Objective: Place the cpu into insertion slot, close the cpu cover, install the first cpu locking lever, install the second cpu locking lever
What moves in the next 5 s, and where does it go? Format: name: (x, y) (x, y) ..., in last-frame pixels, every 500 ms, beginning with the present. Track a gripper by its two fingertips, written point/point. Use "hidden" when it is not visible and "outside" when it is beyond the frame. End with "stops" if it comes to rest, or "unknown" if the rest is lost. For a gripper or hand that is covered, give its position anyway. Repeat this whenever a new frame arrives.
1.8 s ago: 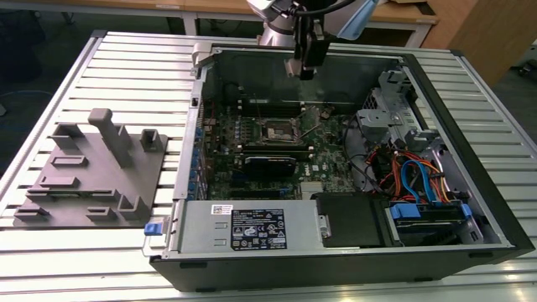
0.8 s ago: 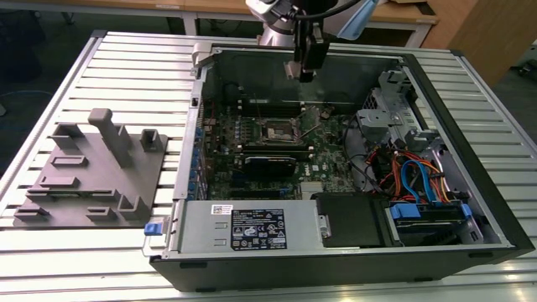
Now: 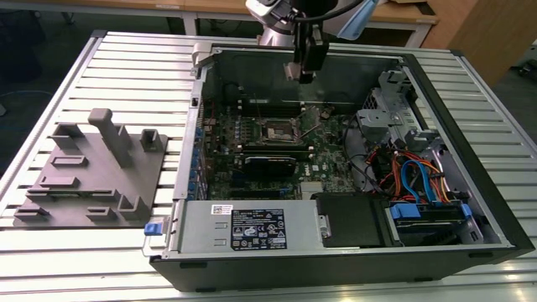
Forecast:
silver cpu chip: (298, 71) (298, 72) (297, 73) (297, 74) (297, 75) (297, 77) (297, 78) (296, 79) stops
black robot gripper: (305, 83)/(303, 65) (305, 84)/(303, 65) (305, 85)/(302, 66) (305, 85)/(302, 67) (305, 86)/(302, 68) (305, 88)/(302, 69) (304, 89)/(302, 71) (304, 91)/(301, 72) stops

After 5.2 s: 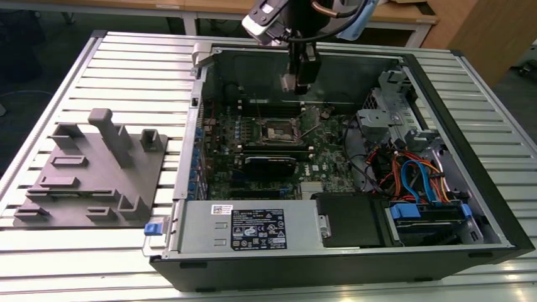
black robot gripper: (300, 94)/(299, 75) (299, 96)/(298, 77) (299, 96)/(297, 78) (299, 96)/(297, 78) (299, 96)/(297, 78) (299, 97)/(297, 79) (299, 99)/(297, 81) (298, 101)/(296, 82) stops

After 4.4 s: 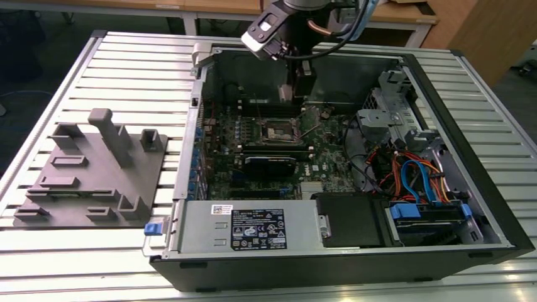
silver cpu chip: (291, 93) (291, 93) (291, 94) (291, 94) (291, 94) (290, 94) (290, 94) (290, 95) (289, 98) (288, 101) (287, 104)
black robot gripper: (297, 104)/(295, 86) (297, 104)/(295, 86) (297, 105)/(295, 86) (297, 105)/(295, 86) (297, 105)/(295, 86) (296, 105)/(295, 86) (296, 105)/(294, 87) (296, 106)/(294, 88) (295, 108)/(294, 91) (295, 111)/(293, 94) (294, 114)/(292, 97)

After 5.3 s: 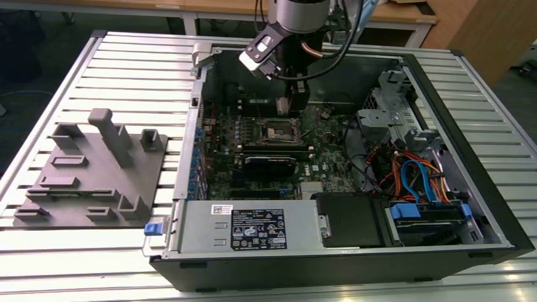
silver cpu chip: (287, 106) (286, 108) (285, 111) (284, 115) (283, 117) (283, 118) (283, 119) (282, 121) (281, 123) stops
black robot gripper: (294, 116)/(292, 98) (292, 119)/(290, 101) (291, 122)/(289, 105) (289, 126)/(288, 108) (289, 127)/(287, 110) (289, 129)/(287, 111) (289, 130)/(287, 113) (288, 131)/(286, 115) (287, 133)/(286, 116) stops

